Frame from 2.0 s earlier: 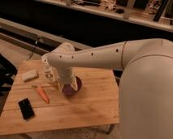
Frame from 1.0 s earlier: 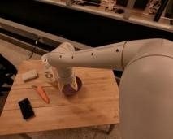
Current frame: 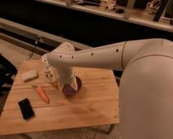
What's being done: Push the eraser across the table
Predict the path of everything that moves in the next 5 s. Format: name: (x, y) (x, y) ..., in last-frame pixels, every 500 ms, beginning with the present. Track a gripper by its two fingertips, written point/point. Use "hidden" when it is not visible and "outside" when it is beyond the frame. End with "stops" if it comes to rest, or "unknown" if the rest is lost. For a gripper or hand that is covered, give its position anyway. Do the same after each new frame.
robot's right gripper: (60, 92)/(77, 90) (60, 92)/(77, 90) (61, 92)/(76, 91) (67, 92)/(70, 91) (68, 91)/(69, 91) (57, 92)/(58, 92) (47, 94)/(48, 93) (44, 94)/(45, 93) (51, 96)/(52, 95) (46, 101)/(47, 100) (43, 106)/(44, 105)

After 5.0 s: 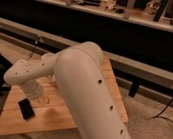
robot's right gripper: (43, 106)/(44, 105) (42, 105)/(43, 104) (52, 104)/(52, 103) (49, 108)/(56, 100) (46, 113)/(57, 95) (41, 108)/(46, 88) (33, 102)/(34, 82) (29, 99)/(28, 80) stops

